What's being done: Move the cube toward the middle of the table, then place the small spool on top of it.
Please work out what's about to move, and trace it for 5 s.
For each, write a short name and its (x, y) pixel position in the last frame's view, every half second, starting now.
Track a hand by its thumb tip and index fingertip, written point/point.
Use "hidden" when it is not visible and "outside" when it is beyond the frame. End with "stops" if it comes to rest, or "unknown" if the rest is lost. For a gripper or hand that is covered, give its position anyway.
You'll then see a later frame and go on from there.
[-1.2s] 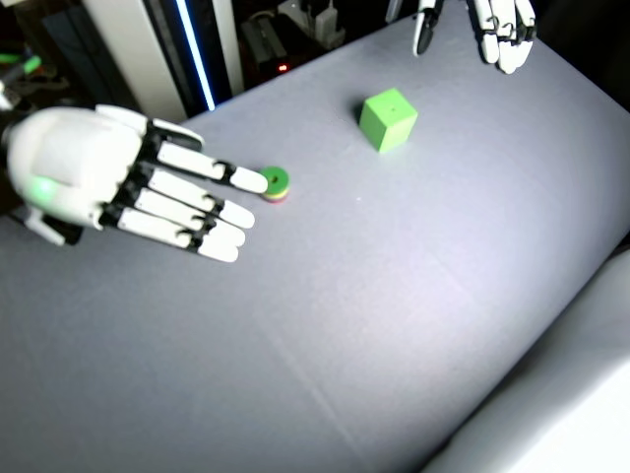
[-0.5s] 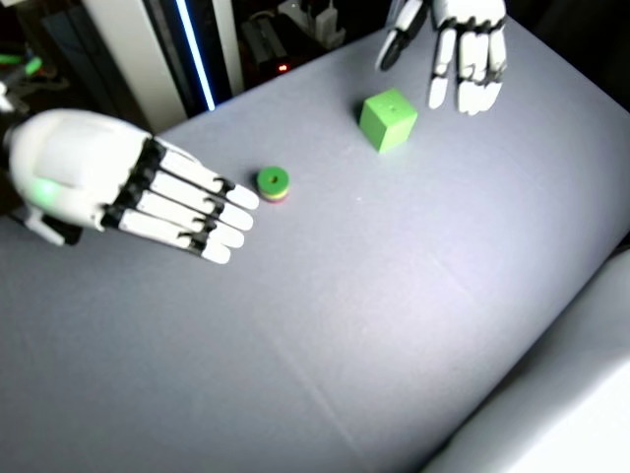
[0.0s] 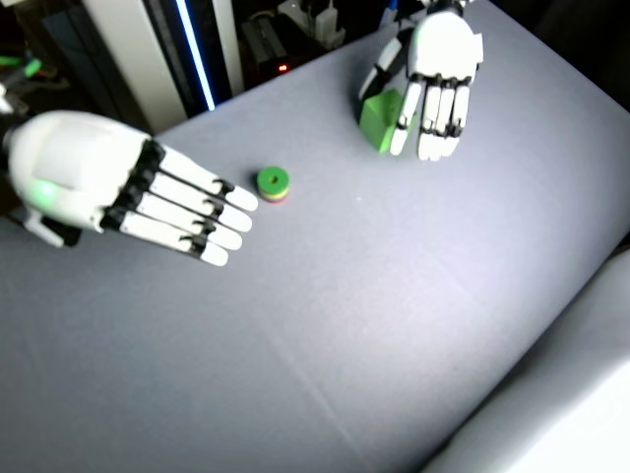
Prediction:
green cube: (388, 119) (400, 129) (389, 159) (378, 176) (369, 188) (365, 193) stops
left robot hand: (199, 171)/(255, 205) (203, 173)/(258, 205) (214, 170)/(270, 200) (223, 166)/(280, 191) (231, 161)/(289, 181) (243, 148)/(297, 150) (256, 151)/(304, 140) (265, 167)/(306, 160) (266, 173)/(301, 169) (264, 175)/(287, 173) (282, 179)/(302, 178)
right robot hand: (363, 98)/(396, 152) (391, 105)/(413, 152) (385, 131)/(398, 183) (376, 148)/(389, 204) (368, 161)/(382, 219) (392, 136)/(422, 183) (416, 97)/(470, 124) (419, 85)/(480, 103) (418, 85)/(478, 103) (417, 86)/(475, 106) (416, 87)/(472, 108)

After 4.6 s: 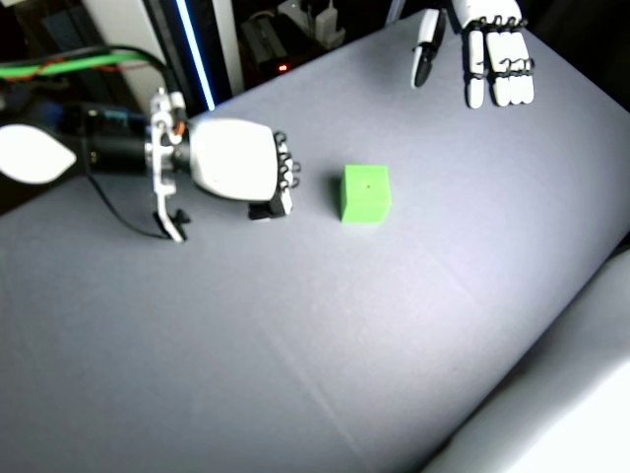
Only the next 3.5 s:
small green-topped striped spool: hidden hidden (327, 186) hidden hidden hidden hidden (375, 178)
left robot hand: (264, 175)/(285, 174) (286, 179)/(306, 178) (319, 177)/(344, 174) (350, 170)/(373, 168) (366, 168)/(388, 166) (378, 158)/(426, 151) (343, 112)/(412, 94) (286, 61)/(362, 32)
right robot hand: (416, 86)/(474, 106) (415, 88)/(471, 108) (415, 87)/(474, 107) (435, 78)/(501, 91) (442, 74)/(509, 84) (441, 75)/(506, 85) (436, 53)/(492, 53) (430, 25)/(474, 9)

